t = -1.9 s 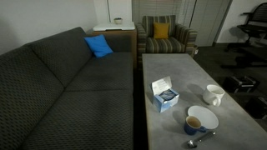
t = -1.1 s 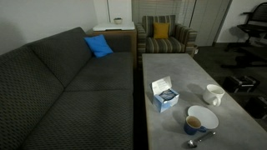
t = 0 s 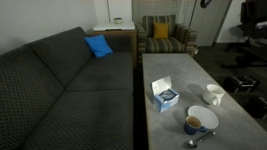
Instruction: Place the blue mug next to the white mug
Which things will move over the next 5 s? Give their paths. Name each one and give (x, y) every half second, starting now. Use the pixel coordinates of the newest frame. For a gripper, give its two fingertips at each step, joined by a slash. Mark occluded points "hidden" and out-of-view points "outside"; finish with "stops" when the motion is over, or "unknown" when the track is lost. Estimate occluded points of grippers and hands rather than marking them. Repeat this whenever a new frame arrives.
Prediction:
robot gripper: (252, 37)/(243, 36) (240, 52)/(232, 49) (231, 78)/(226, 70) (232, 88)/(227, 78) (229, 90)/(225, 80) (220, 96)/(217, 85) (212, 101)/(209, 89) (211, 101)/(209, 89) (209, 99)/(207, 88) (206, 105)/(204, 94) (206, 111)/(205, 99)

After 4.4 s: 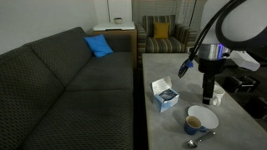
robot gripper: (206, 104)/(204, 93) (206, 110)/(205, 98) (206, 114)/(204, 101) (208, 123)/(205, 110) (209, 133)/(205, 119) (209, 138)/(204, 123) (207, 136)/(203, 126) (203, 132)/(201, 127) (202, 131)/(201, 128) (202, 131)/(201, 128) (202, 127)/(201, 125)

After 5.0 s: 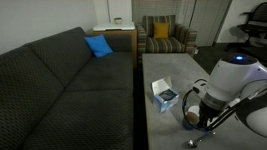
blue mug: (191, 121) (195, 115) (209, 110) (227, 108) (234, 111) (231, 114) (228, 115) (227, 113) (223, 111) (220, 109) (216, 106)
robot gripper: (202, 127)/(201, 125) (205, 122)/(204, 119) (219, 118)/(218, 115) (238, 117)/(237, 114) (245, 120)/(244, 117) (241, 123)/(240, 119) (238, 123)/(237, 120) (235, 122)/(235, 119) (230, 120)/(230, 117) (226, 118)/(225, 115) (222, 115)/(222, 112)

